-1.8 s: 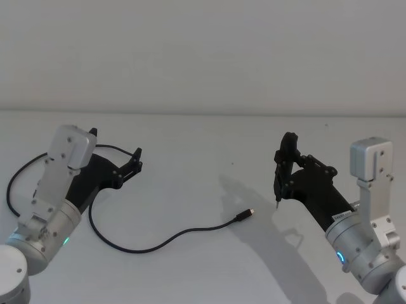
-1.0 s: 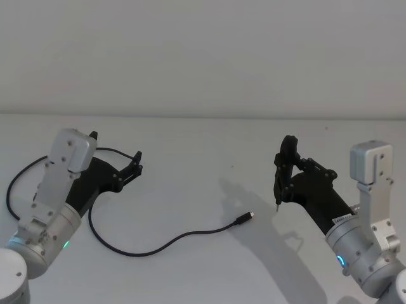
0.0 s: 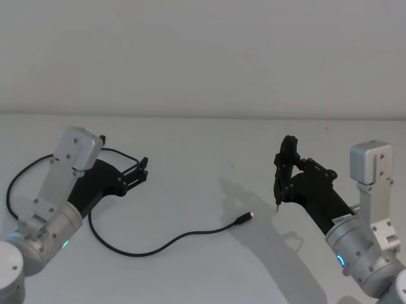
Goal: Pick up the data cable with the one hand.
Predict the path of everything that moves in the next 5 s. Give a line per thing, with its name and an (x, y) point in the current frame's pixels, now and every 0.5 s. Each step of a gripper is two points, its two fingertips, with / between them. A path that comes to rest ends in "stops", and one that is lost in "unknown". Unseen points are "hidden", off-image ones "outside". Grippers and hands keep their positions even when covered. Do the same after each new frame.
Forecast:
robot's left gripper: (104, 135)/(144, 157) (123, 153)/(156, 180) (137, 179)/(164, 210) (149, 195)/(173, 227) (159, 205)/(180, 239) (165, 210)/(186, 243) (170, 210)/(191, 243) (171, 211)/(191, 244) (174, 216)/(190, 240) (178, 224)/(184, 232) (179, 227)/(180, 229)

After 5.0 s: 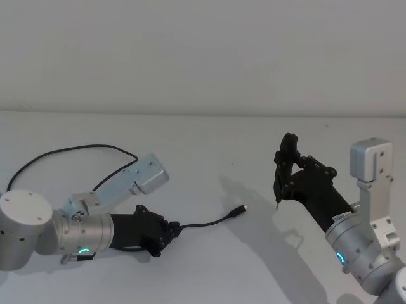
black data cable: (103, 199) (104, 195) (105, 189) (107, 183) (107, 181) (107, 181) stops
black pen-shaped probe tool: (285, 166) (284, 152) (285, 135) (285, 118) (280, 109) (273, 109) stops
robot's left gripper: (179, 227)/(180, 229) (179, 221)/(181, 224) (179, 198)/(181, 200) (179, 188)/(180, 190) (178, 184)/(180, 187) stops
robot's right gripper: (278, 154)/(290, 150) (278, 147)/(290, 143) (279, 117)/(291, 114) (281, 101)/(294, 97) (275, 93)/(287, 89) (267, 92)/(279, 89) (263, 94)/(275, 90) stops

